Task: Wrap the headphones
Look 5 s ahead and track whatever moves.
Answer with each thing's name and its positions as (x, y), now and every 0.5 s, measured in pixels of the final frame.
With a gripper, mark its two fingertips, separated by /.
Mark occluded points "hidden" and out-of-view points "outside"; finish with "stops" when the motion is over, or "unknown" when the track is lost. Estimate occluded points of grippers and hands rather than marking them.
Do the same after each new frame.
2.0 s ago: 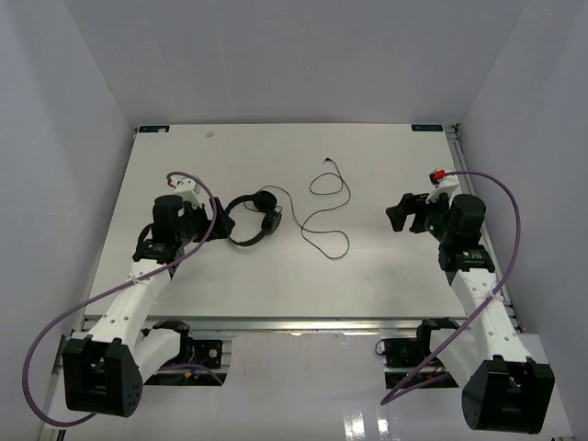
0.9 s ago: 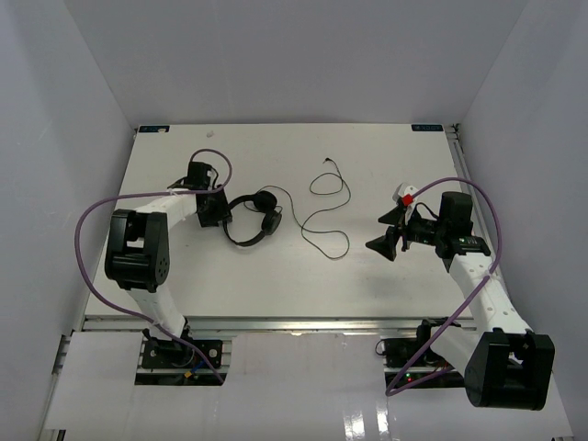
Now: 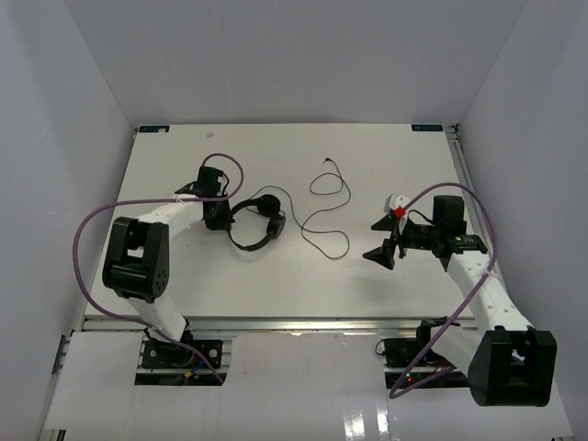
black wired headphones: (257, 221) (277, 217) (277, 200) (282, 187) (284, 168) (283, 145) (283, 146) (282, 144) (279, 140) (293, 174) (304, 203)
robot's left gripper: (230, 228)/(230, 228) (248, 214)/(248, 214) (247, 195)/(247, 195) (252, 182)/(252, 182) (255, 154)/(255, 154) (253, 139)/(253, 139) (253, 144)/(253, 144) (251, 143)/(251, 143) (246, 144)/(246, 144) (263, 181)/(263, 181) (275, 199)/(275, 199)
robot's right gripper: (361, 254)/(369, 228) (329, 225)/(337, 197) (315, 221)/(314, 191) (302, 222)/(298, 189) (300, 227)/(298, 214) (301, 231)/(300, 209) (308, 224)/(308, 200) (307, 213)/(306, 209) (328, 197)/(328, 197) (342, 188)/(342, 188) (321, 194)/(321, 193)

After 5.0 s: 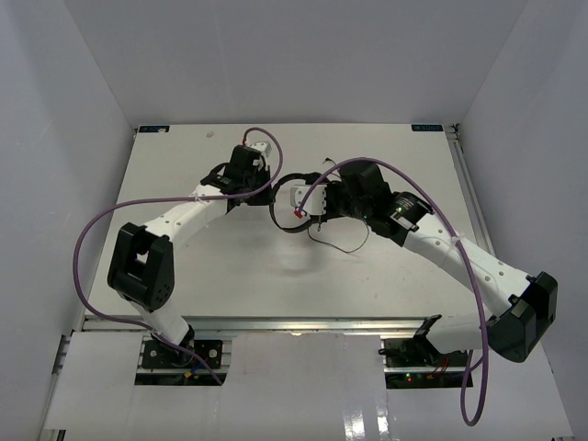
black wired headphones: (303, 202) (310, 214) (312, 229) (322, 230) (319, 233) (322, 229) (327, 224) (330, 198) (332, 157) (327, 117) (312, 104)
robot's left gripper: (273, 199)/(273, 199) (283, 210)/(283, 210) (286, 219)/(286, 219) (299, 216)/(299, 216) (300, 219)/(300, 219) (303, 215)/(303, 215) (309, 210)/(309, 210) (308, 187)/(308, 187) (302, 151)/(302, 151) (288, 110)/(288, 110) (271, 106)/(271, 106)
robot's right gripper: (323, 193)/(323, 193) (331, 185)/(331, 184) (325, 192)/(325, 192) (324, 185)/(324, 185) (337, 179)/(337, 179) (326, 188)/(326, 188) (332, 187)/(333, 186) (328, 199)/(332, 189) (322, 226)/(320, 210) (327, 247)/(323, 239) (317, 230)/(317, 230)

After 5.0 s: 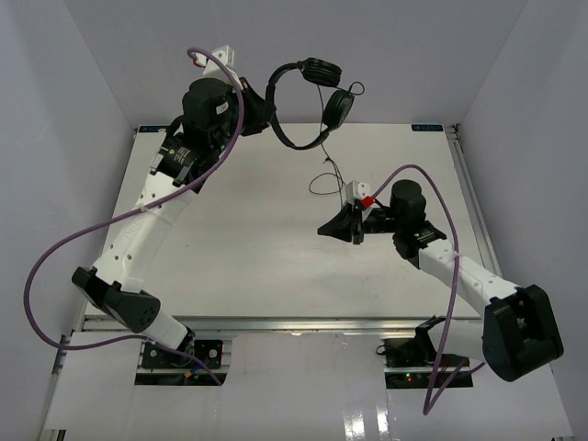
black wired headphones: (312, 102) (311, 139) (321, 193) (328, 227) (334, 231) (340, 207) (352, 168) (356, 127) (343, 98) (322, 75) (284, 118)
robot's left gripper: (273, 106)/(273, 106) (275, 145)/(275, 145) (295, 190)/(295, 190) (306, 220)/(306, 220) (314, 221)/(314, 221) (317, 195)/(317, 195) (326, 162)/(326, 162) (324, 123)/(324, 123) (319, 97)/(319, 97) (287, 85)/(287, 85) (249, 122)/(249, 122)
robot's right gripper: (317, 230)/(317, 230) (333, 224)/(333, 224) (355, 187)/(355, 186) (356, 183)/(356, 183) (350, 194)/(350, 194) (343, 202)/(344, 201) (328, 216)/(328, 208) (327, 235)/(325, 226) (320, 254)/(317, 245) (319, 254)/(319, 254) (318, 244)/(318, 244)

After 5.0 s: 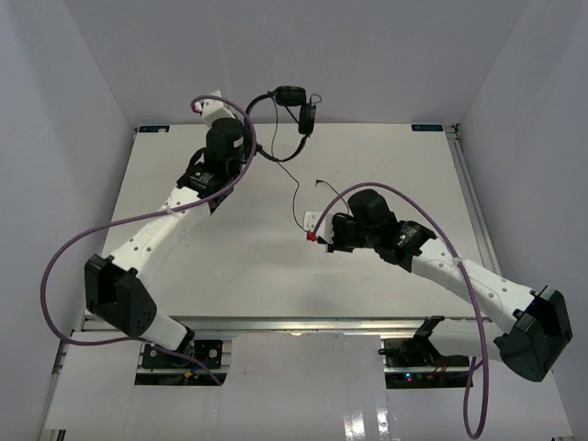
black wired headphones: (281, 121) (283, 157) (277, 154) (291, 189) (314, 240) (318, 236) (323, 208) (332, 158) (331, 108) (313, 95) (294, 141)
robot's left gripper: (251, 133)/(251, 133) (250, 163)/(250, 163) (246, 160)/(246, 160) (269, 194)/(269, 194) (288, 231)/(288, 231) (295, 222)/(295, 222) (302, 194)/(302, 194) (299, 141)/(299, 141) (292, 98)/(292, 98) (269, 86)/(269, 86) (258, 132)/(258, 132)
robot's right gripper: (321, 236)/(321, 236) (342, 212)/(342, 212) (340, 212)/(340, 211) (330, 190)/(330, 190) (347, 166)/(347, 166) (363, 171)/(363, 171) (341, 198)/(341, 198) (326, 207)/(326, 205) (321, 225)/(320, 222) (321, 234)/(321, 233) (328, 224)/(328, 224)

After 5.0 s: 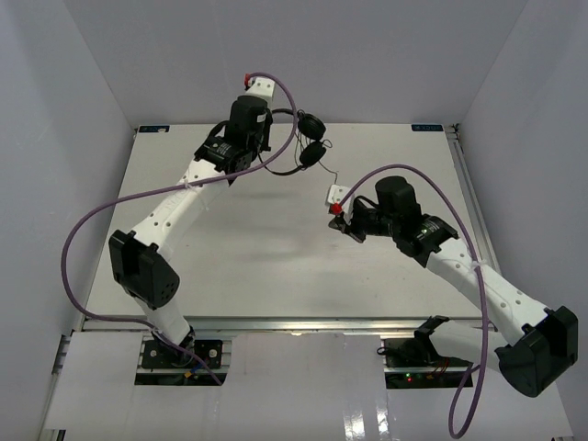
black wired headphones: (294, 141) (300, 159) (310, 161) (306, 158) (300, 181) (306, 225) (307, 231) (322, 243) (333, 231) (336, 197) (340, 163)
robot's left gripper: (258, 132)/(258, 132) (266, 154)/(266, 154) (279, 161)/(279, 161) (277, 161)/(277, 161) (271, 184)/(271, 184) (278, 218)/(278, 218) (281, 217)/(281, 217) (296, 227)/(296, 227) (311, 219)/(311, 219) (310, 174)/(310, 174) (306, 147)/(306, 147)
robot's right gripper: (329, 224)/(329, 224) (329, 245)/(329, 245) (327, 261)/(327, 261) (331, 272)/(331, 272) (329, 229)/(329, 229) (346, 188)/(346, 188) (346, 178)/(346, 178) (362, 167)/(362, 166) (349, 194)/(349, 194) (341, 204)/(341, 202) (334, 206)/(335, 203)

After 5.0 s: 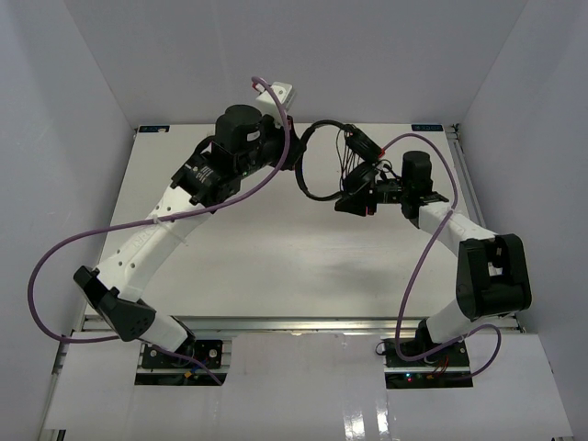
black wired headphones: (340, 161) (325, 151) (316, 156) (315, 205) (320, 233) (320, 239) (321, 242) (322, 244) (325, 243) (313, 237) (311, 236)
robot's left gripper: (305, 146)/(305, 146) (287, 137)/(287, 137) (281, 154)/(281, 154) (289, 200)/(289, 200) (299, 226)/(299, 226) (298, 232)/(298, 232) (298, 234)/(298, 234) (297, 235)/(297, 235) (303, 232)/(303, 232) (287, 227)/(287, 227) (276, 222)/(297, 229)
robot's right gripper: (334, 206)/(335, 203) (337, 208)/(337, 207) (332, 223)/(332, 222) (345, 216)/(345, 216) (342, 228)/(342, 227) (335, 226)/(334, 223) (327, 225)/(325, 215) (331, 216)/(331, 205) (326, 224)/(327, 208) (327, 242)/(326, 225) (316, 279)/(309, 255)

